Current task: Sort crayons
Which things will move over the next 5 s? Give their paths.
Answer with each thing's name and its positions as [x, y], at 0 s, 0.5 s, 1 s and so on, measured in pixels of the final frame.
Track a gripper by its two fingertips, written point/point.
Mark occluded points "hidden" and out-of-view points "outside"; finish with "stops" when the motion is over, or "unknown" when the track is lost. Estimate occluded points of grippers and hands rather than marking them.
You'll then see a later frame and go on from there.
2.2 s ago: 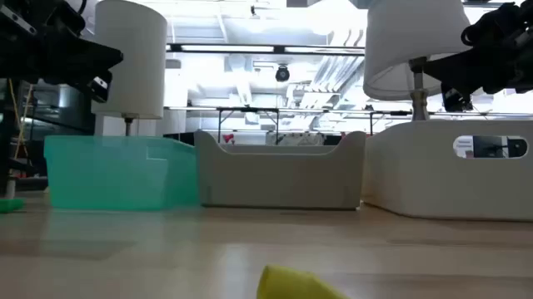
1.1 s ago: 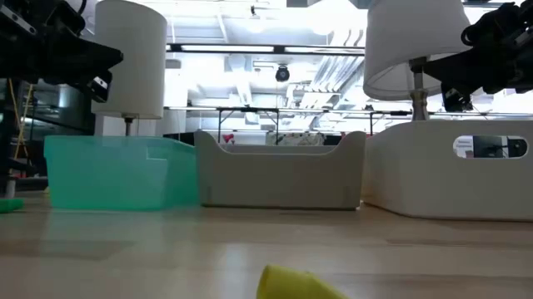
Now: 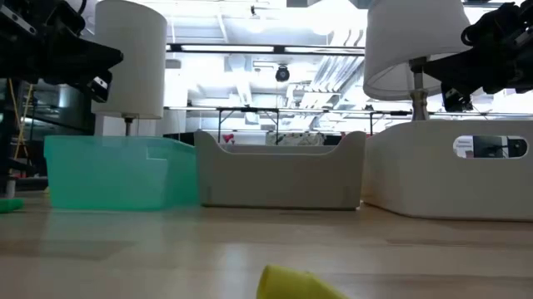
robot's right gripper: [425, 70]/[425, 70] [425, 70]/[425, 70] [425, 70]/[425, 70] [425, 70]/[425, 70] [425, 52]/[425, 52] [402, 82]/[402, 83] [409, 129]/[417, 132] [414, 159]/[423, 160] [421, 176]/[430, 177] [424, 177]/[433, 178] [430, 190]/[439, 189]

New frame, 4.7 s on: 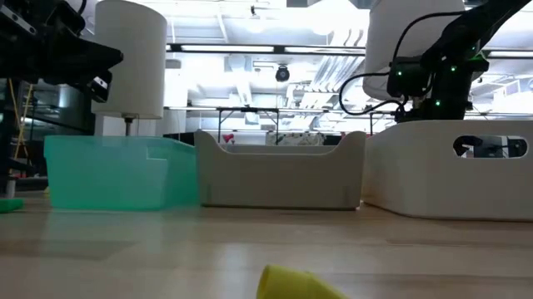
yellow crayon: hidden hidden hidden hidden hidden [339, 27] [316, 34] [305, 31] [293, 28] [279, 29] [260, 33]
robot's left gripper: [122, 59]/[122, 59] [122, 60]/[122, 60] [122, 60]/[122, 59] [122, 60]/[122, 60] [122, 60]/[122, 60] [122, 59]/[122, 59] [125, 38]/[125, 38] [151, 43]/[150, 43] [210, 40]/[209, 34] [257, 43]/[257, 36] [256, 38]/[256, 30]
robot's right gripper: [425, 180]/[434, 181] [434, 196]/[442, 195] [442, 202]/[443, 201] [441, 188]/[441, 188] [403, 128]/[403, 128] [342, 43]/[342, 43] [320, 53]/[320, 53] [300, 52]/[300, 52] [296, 53]/[296, 54] [282, 57]/[282, 57] [244, 67]/[244, 67]

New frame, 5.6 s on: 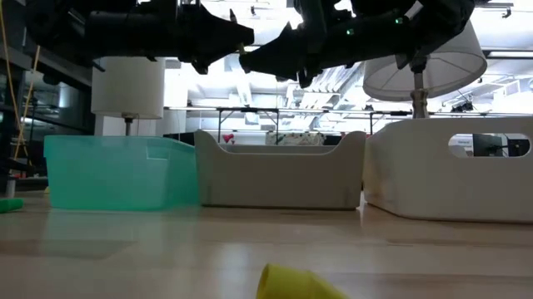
yellow crayon: [238, 39] [231, 50] [172, 96] hidden hidden hidden hidden hidden hidden hidden hidden
robot's left gripper: [256, 40]/[256, 37] [251, 48]/[251, 47] [177, 110]/[177, 109] [158, 157]/[158, 156] [168, 129]/[168, 124] [165, 114]/[170, 115] [158, 156]/[163, 157] [151, 181]/[156, 182] [150, 191]/[155, 192] [149, 187]/[150, 187] [184, 109]/[184, 109]
robot's right gripper: [244, 65]/[244, 65] [251, 65]/[256, 68] [296, 45]/[311, 45] [293, 46]/[307, 51] [289, 47]/[302, 53] [289, 48]/[302, 56] [289, 57]/[302, 64] stops

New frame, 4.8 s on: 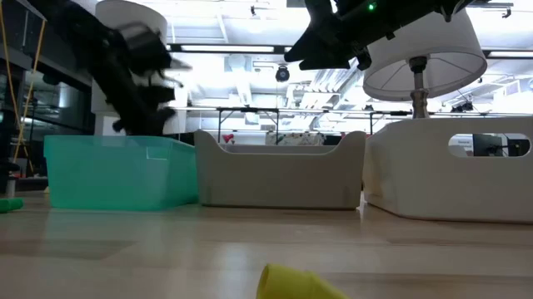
robot's left gripper: [167, 151]/[167, 151] [198, 38]/[198, 38] [189, 14]/[189, 14] [178, 62]/[178, 62] [148, 121]/[148, 121] [172, 100]/[163, 97] outside [190, 3]/outside [191, 7]/outside [191, 10]/outside [191, 12]/[187, 1]
robot's right gripper: [287, 59]/[300, 66] [283, 42]/[295, 49] [271, 23]/[280, 36] [270, 22]/[278, 36] [270, 24]/[278, 38] [270, 26]/[278, 40] [268, 18]/[274, 34] outside/[305, 22] outside/[525, 19] outside outside

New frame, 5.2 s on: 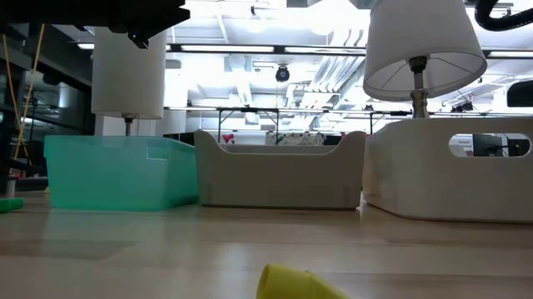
yellow-green crayon: hidden hidden hidden hidden hidden hidden hidden hidden hidden [285, 17] [221, 30]
robot's left gripper: [191, 13]/[187, 2] [191, 13]/[187, 2] [191, 13]/[187, 2] [191, 14]/[187, 2] [191, 14]/[187, 2] [190, 14]/[187, 3] [190, 14]/[187, 3] [190, 14]/[187, 2] [191, 14]/[187, 2] [188, 7]/outside outside
robot's right gripper: outside outside outside outside outside outside outside outside outside outside [216, 28]/[216, 28]

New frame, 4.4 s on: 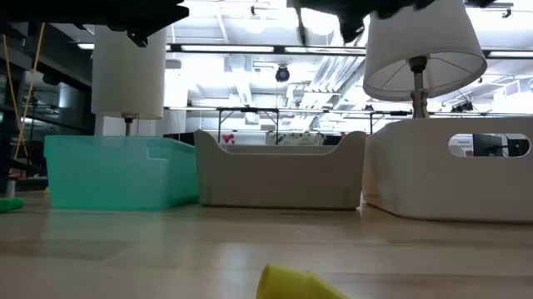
yellow-green crayon: [299, 14] [227, 27] [196, 45] [193, 48] [172, 104] hidden hidden hidden hidden hidden hidden
robot's left gripper: [189, 10]/outside [187, 3]/outside outside outside outside outside outside [172, 3]/outside [171, 11]/outside outside outside
robot's right gripper: outside [230, 21]/[230, 21] [201, 41]/[201, 41] [198, 48]/[198, 48] [177, 99]/[177, 99] [173, 94]/[182, 100] [193, 45]/[203, 52] [205, 54]/[216, 57] [253, 54]/[262, 57] [295, 7]/[298, 19] [295, 7]/[298, 20]

